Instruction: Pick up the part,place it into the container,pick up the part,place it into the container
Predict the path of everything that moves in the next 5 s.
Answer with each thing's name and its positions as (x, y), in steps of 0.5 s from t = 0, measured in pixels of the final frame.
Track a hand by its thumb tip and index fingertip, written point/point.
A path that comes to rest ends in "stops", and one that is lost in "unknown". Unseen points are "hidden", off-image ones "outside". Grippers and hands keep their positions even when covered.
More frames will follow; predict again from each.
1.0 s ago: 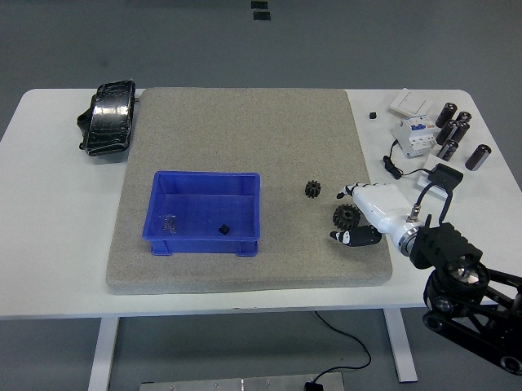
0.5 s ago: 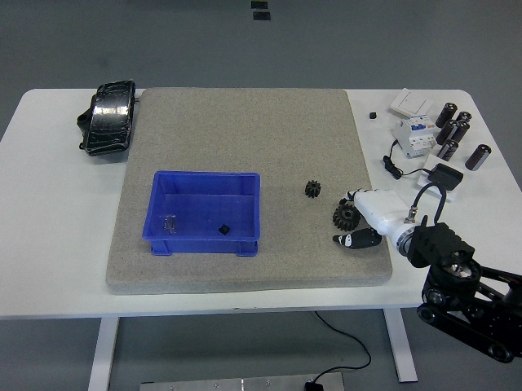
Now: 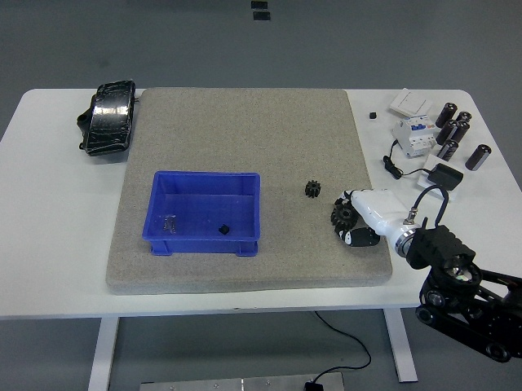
large black gear: (344, 216) (335, 203) (259, 181) (217, 184) (196, 200) (172, 197) stops
small black gear: (312, 189) (312, 189) hidden hidden (312, 189) (312, 189) (312, 189) (312, 189) (313, 188) (310, 183) (282, 165)
white five-fingered robot hand: (338, 231)/(337, 203) (327, 218)/(327, 190) (251, 199)/(248, 165) (219, 198)/(215, 167) (232, 200)/(228, 175) (263, 172)/(262, 148) (299, 191)/(297, 169) (307, 201)/(307, 179) (313, 198)/(308, 181) (310, 192)/(305, 176) (284, 173)/(276, 155)

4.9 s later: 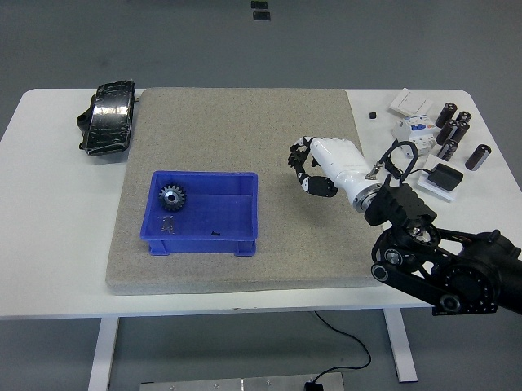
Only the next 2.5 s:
small black gear: (296, 160) (224, 184) (219, 210) (216, 226) stops
white five-fingered robot hand: (298, 168)/(291, 150) (227, 193)/(215, 173) (227, 197)/(220, 169) (250, 178)/(250, 147) (323, 158)/(328, 135) (361, 173)/(370, 145)

